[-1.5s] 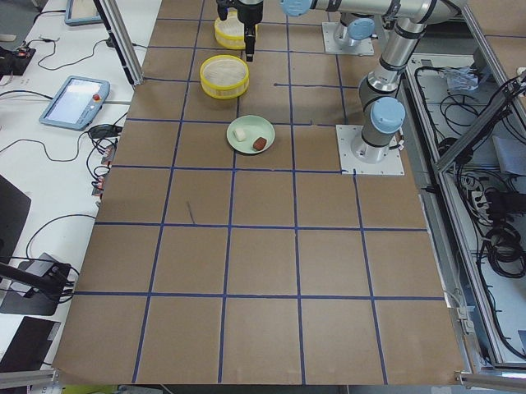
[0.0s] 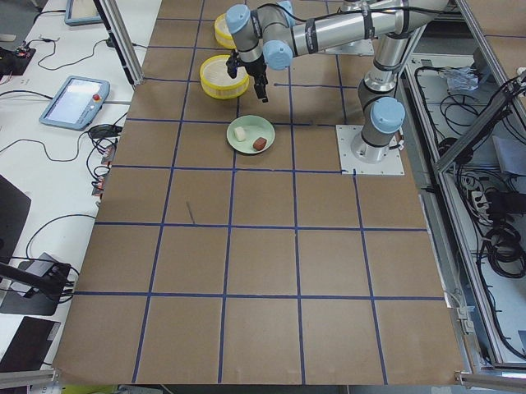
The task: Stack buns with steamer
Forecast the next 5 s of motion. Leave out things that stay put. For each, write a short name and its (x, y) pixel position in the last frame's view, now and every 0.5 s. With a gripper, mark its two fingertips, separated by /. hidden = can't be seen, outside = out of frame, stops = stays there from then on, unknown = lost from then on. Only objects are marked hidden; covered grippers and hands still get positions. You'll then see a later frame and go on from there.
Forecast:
white bun: (239, 134) (239, 134) (239, 134) (237, 128) (222, 95) (217, 82) (216, 74) hidden hidden hidden hidden
yellow steamer basket: (236, 30) (236, 30) (236, 30) (236, 30) (236, 30) (233, 24) (229, 16) (227, 26) (225, 42) (223, 55) (223, 59)
left gripper: outside outside outside (236, 22)/(236, 18) (234, 19)/(234, 16) outside outside outside outside (228, 40)/(228, 37) (228, 45)/(228, 42)
right gripper: (265, 103)/(264, 97) (257, 113)/(255, 108) (248, 124)/(246, 119) (238, 127)/(237, 122) (222, 97)/(222, 92) (216, 84)/(217, 78) (214, 76)/(216, 71) (227, 98)/(229, 92) (244, 127)/(246, 120) (257, 149)/(259, 141) (256, 146)/(258, 139)

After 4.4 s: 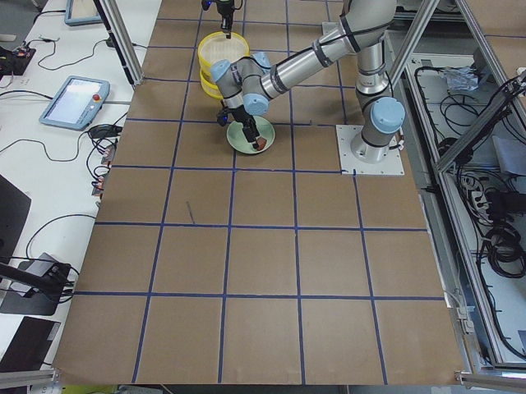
brown bun: (260, 144) (260, 144) (252, 128) (242, 111) (231, 93) (217, 73) (209, 61) stops
yellow steamer basket: (224, 53) (223, 58) (223, 60) stops
left gripper: (228, 39)/(228, 36) (228, 44)/(228, 41) (228, 46)/(228, 43) (229, 48)/(229, 45) (228, 46)/(228, 42) (225, 36)/(225, 32) (223, 30)/(223, 25) outside outside outside outside
right gripper: (256, 149)/(259, 141) (257, 149)/(259, 141) (249, 133)/(251, 126) (240, 115)/(242, 108) (229, 96)/(232, 90) (215, 76)/(219, 70) (213, 62)/(217, 57) (231, 62)/(233, 57) (249, 62)/(250, 57) (254, 62)/(255, 56) (256, 62)/(256, 56)

